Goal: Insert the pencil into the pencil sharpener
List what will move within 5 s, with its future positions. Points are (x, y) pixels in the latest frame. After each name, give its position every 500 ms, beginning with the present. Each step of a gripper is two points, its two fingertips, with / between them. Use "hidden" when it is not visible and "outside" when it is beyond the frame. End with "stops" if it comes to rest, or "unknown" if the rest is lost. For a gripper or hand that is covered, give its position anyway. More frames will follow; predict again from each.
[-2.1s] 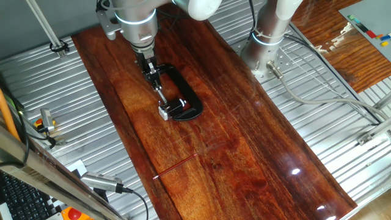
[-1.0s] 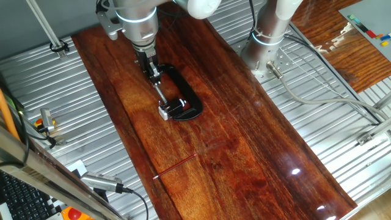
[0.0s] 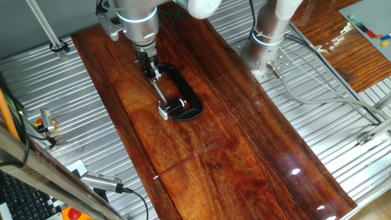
gripper: (153, 81)/(153, 81) (142, 87)/(142, 87) (140, 87)/(140, 87) (139, 87)/(139, 87) (142, 98)/(142, 98) (149, 116)/(149, 116) (150, 115)/(150, 115) (152, 125)/(151, 125) (155, 140)/(153, 136) (154, 139)/(154, 139) (158, 145)/(158, 145)

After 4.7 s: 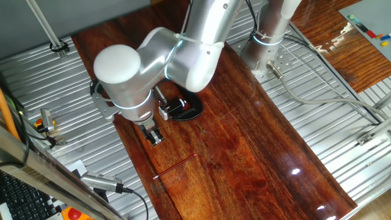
gripper: (154, 139)/(154, 139) (159, 148)/(159, 148) (160, 151)/(160, 151) (160, 151)/(160, 151) (162, 158)/(161, 157) (164, 166)/(162, 161) (165, 165)/(162, 161) (167, 169)/(165, 164) (169, 170)/(167, 165) stops

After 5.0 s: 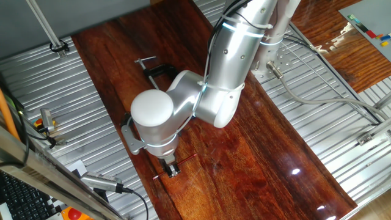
red pencil: (175, 166) (175, 166) (175, 167) (173, 163) (169, 159) (167, 158) (167, 162) (164, 161) (161, 151) stops
gripper: (171, 171)/(169, 167) (171, 171)/(169, 167) (170, 169)/(169, 168) (169, 169)/(169, 167) (162, 160)/(162, 159) (162, 160)/(161, 159) (164, 163)/(164, 162) (159, 165)/(159, 164) (155, 154)/(154, 153) stops

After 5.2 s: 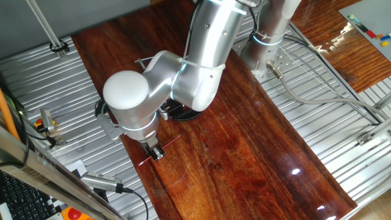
red pencil: (160, 150) (157, 145) (154, 140) (150, 137) (148, 138) (146, 139) (146, 138) (144, 134) (142, 132) stops
gripper: (155, 154)/(154, 153) (148, 145)/(148, 144) (146, 139)/(145, 138) (145, 140)/(145, 139) (142, 142)/(142, 140) (140, 142)/(139, 141) (140, 142)/(140, 141) (138, 139)/(137, 138) (136, 135)/(135, 134) stops

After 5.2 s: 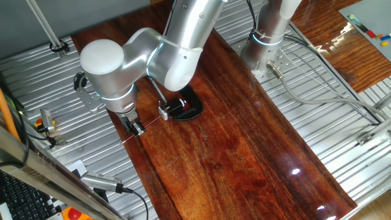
red pencil: (142, 129) (143, 128) (143, 128) (144, 127) (145, 126) (146, 125) (148, 124) (151, 122) (154, 120) stops
gripper: (137, 133)/(136, 132) (137, 132)/(137, 131) (138, 132)/(137, 131) (138, 131)/(137, 130) (140, 129)/(139, 128) (141, 128)/(141, 128) (142, 128)/(142, 127) (146, 125)/(145, 124) (149, 124)/(148, 123) (151, 122)/(150, 121) (151, 121)/(151, 120)

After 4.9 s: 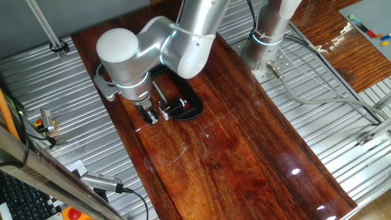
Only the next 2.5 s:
gripper: (151, 121)/(151, 120) (152, 121)/(151, 120) (152, 121)/(151, 120) (154, 124)/(149, 116) (149, 115)/(143, 109) (145, 110)/(145, 110)

